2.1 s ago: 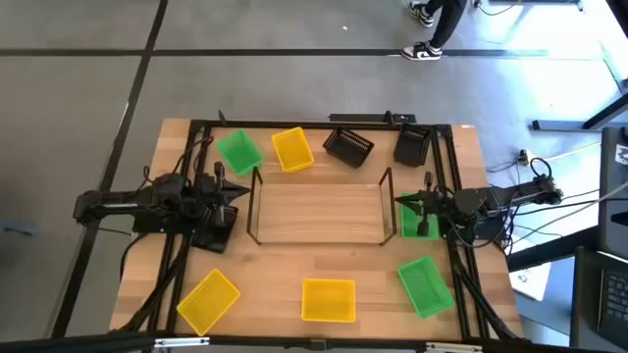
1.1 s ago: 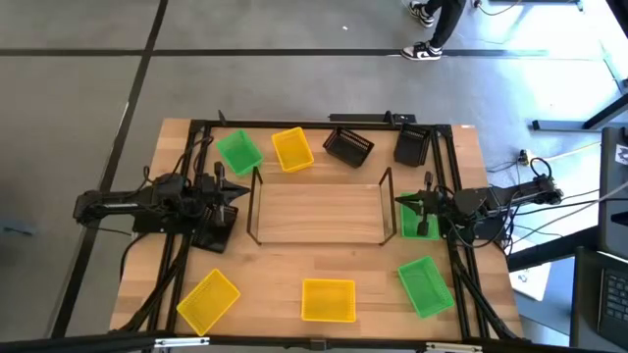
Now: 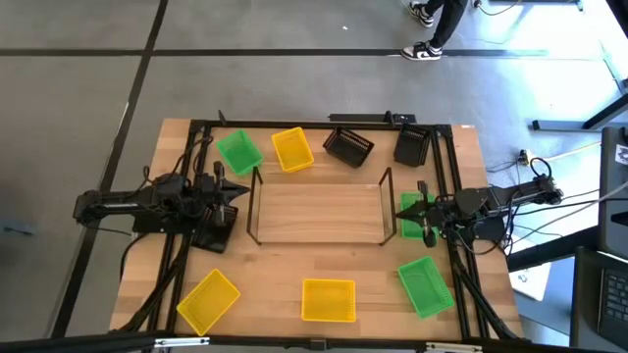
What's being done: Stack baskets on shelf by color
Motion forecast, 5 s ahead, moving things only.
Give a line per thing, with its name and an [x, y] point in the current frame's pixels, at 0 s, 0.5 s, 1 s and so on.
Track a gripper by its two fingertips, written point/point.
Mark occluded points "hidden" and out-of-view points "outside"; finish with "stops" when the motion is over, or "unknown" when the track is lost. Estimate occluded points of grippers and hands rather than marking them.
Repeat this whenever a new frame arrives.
robot's left gripper: [250, 189]/[250, 189] [239, 176]/[239, 176] [230, 171]/[230, 171] [220, 169]/[220, 169] [221, 173]/[221, 173] [209, 187]/[213, 186] [212, 204]/[216, 204] [208, 228]/[211, 231] [212, 244]/[213, 249] [218, 256]/[218, 260] [215, 250]/[216, 254]
robot's right gripper: [395, 216]/[395, 216] [397, 196]/[397, 196] [403, 192]/[403, 192] stops

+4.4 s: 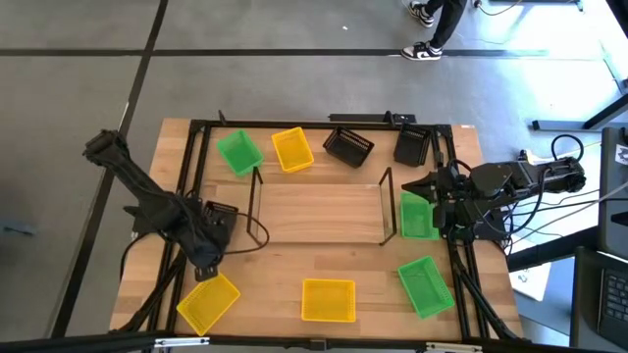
black plastic basket: [215, 227] [215, 227] [214, 226] [214, 225] [213, 225] [211, 226] [206, 218] [205, 186] [249, 163] [291, 174] [290, 190]
robot's left gripper: [218, 257]/[219, 261] [216, 250]/[216, 255] [213, 247]/[213, 252] [216, 250]/[215, 255] [216, 250]/[216, 254] [219, 253]/[219, 254] [215, 239]/[215, 239] [218, 203]/[218, 203] [261, 188]/[261, 188] [298, 197]/[298, 197] [298, 207]/[298, 207]
robot's right gripper: [401, 188]/[401, 188] [401, 188]/[401, 188] [401, 188]/[401, 188] [401, 188]/[401, 188] [401, 188]/[401, 188] [401, 188]/[401, 188] [401, 187]/[401, 186] [401, 185]/[401, 185] [402, 178]/[402, 178] [407, 169]/[407, 169] [407, 168]/[407, 168]

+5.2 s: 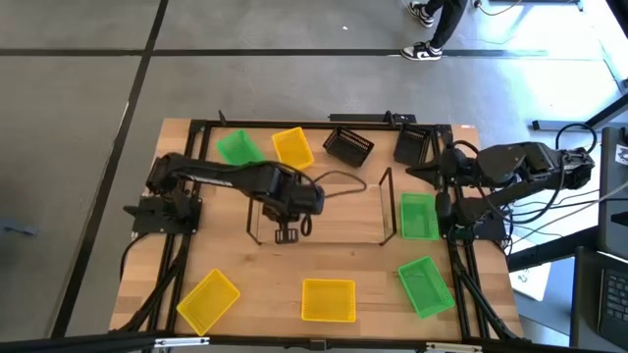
black plastic basket: [289, 196] [282, 207] stops
robot's left gripper: [294, 215]/[294, 215] [290, 230]/[290, 230] [287, 228]/[287, 233] [297, 223]/[296, 228] [303, 192]/[303, 197] [298, 167]/[299, 172] stops
robot's right gripper: [405, 172]/[405, 171] [405, 172]/[406, 172] [405, 172]/[406, 172] [405, 172]/[405, 171] [411, 169]/[411, 169] [428, 204]/[428, 204] [425, 202]/[428, 197] [421, 192]/[426, 189] [415, 191]/[418, 187] [415, 195]/[418, 191] [415, 196]/[417, 192]

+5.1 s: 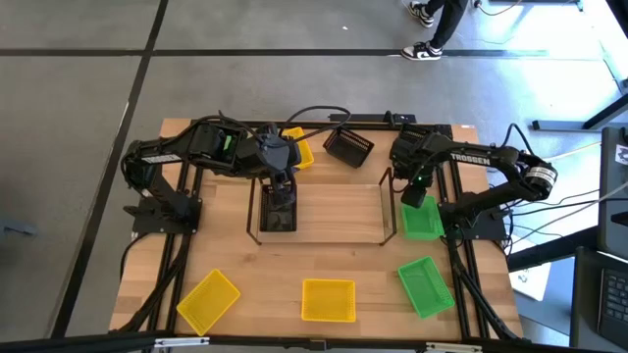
green plastic basket: [421, 217] [420, 219] [419, 217] [417, 213] [409, 214] [426, 199] [426, 167] [416, 136] [365, 156] [338, 189] [332, 199]
robot's left gripper: [298, 163]/[300, 168] [302, 162]/[303, 168] [302, 162]/[304, 168] [304, 166]/[306, 172] [306, 170]/[307, 176] [306, 176]/[307, 182] [306, 177]/[306, 183] [306, 177]/[307, 183] [305, 176]/[306, 182] [305, 177]/[306, 183] [305, 182]/[306, 188]
robot's right gripper: [415, 196]/[417, 192] [415, 194]/[416, 189] [418, 198]/[419, 193] [407, 195]/[409, 191] [409, 195]/[409, 195] [429, 180]/[429, 180] [429, 146]/[429, 146] [424, 114]/[424, 114] [368, 132]/[368, 132] [333, 168]/[333, 168] [321, 185]/[321, 185]

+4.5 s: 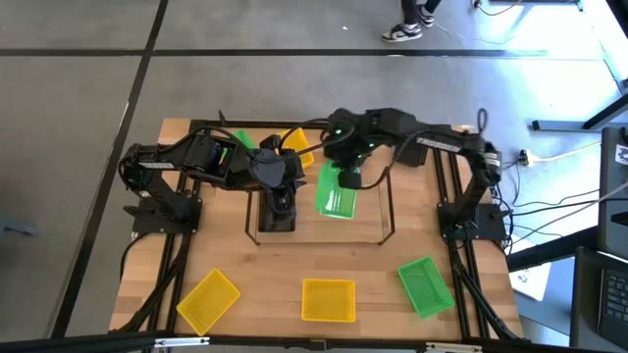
green plastic basket: [338, 189] [332, 199] [326, 209] [324, 209] stops
robot's left gripper: [305, 177]/[306, 183] [305, 182]/[306, 188] [288, 175]/[291, 180] [284, 175]/[287, 179] [284, 175]/[286, 179] [283, 176]/[285, 180] [272, 156]/[275, 159] [281, 131]/[285, 133] [298, 150]/[302, 152] [306, 158]/[308, 161] [310, 157]/[312, 160]
robot's right gripper: [333, 168]/[333, 168] [321, 185]/[321, 185] [321, 188]/[321, 188] [320, 188]/[320, 186] [317, 186]/[317, 186] [315, 188]/[315, 182] [327, 169]/[326, 162] [360, 144]/[360, 135] [379, 137]/[379, 129] stops

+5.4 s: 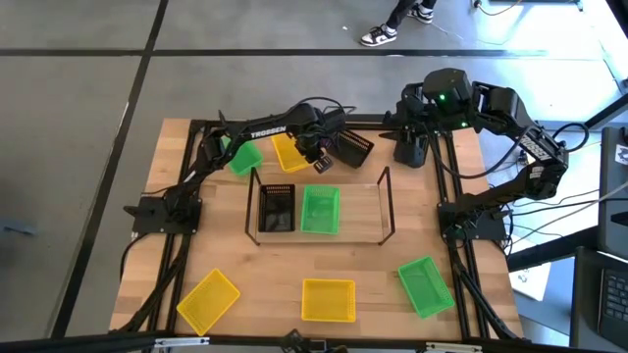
yellow plastic basket: [292, 149] [292, 150] [292, 151] [291, 149] [289, 148] [289, 148] [289, 148] [291, 146] [292, 143] [302, 143] [343, 156]
robot's left gripper: [309, 157]/[311, 160] [304, 162]/[306, 165] [304, 163]/[306, 166] [304, 161]/[306, 164] [303, 159]/[305, 162] [303, 159]/[305, 162] [304, 158]/[306, 161] [305, 160]/[307, 163] [305, 160]/[306, 160] [311, 147]/[311, 147] [356, 172]/[356, 172]
robot's right gripper: [379, 136]/[380, 128] [379, 136]/[380, 128] [379, 136]/[380, 127] [379, 136]/[380, 127] [379, 136]/[380, 127] [379, 136]/[380, 127] [379, 136]/[380, 127] [379, 136]/[380, 127] [379, 136]/[380, 127] [389, 128]/[390, 120] [395, 128]/[397, 119]

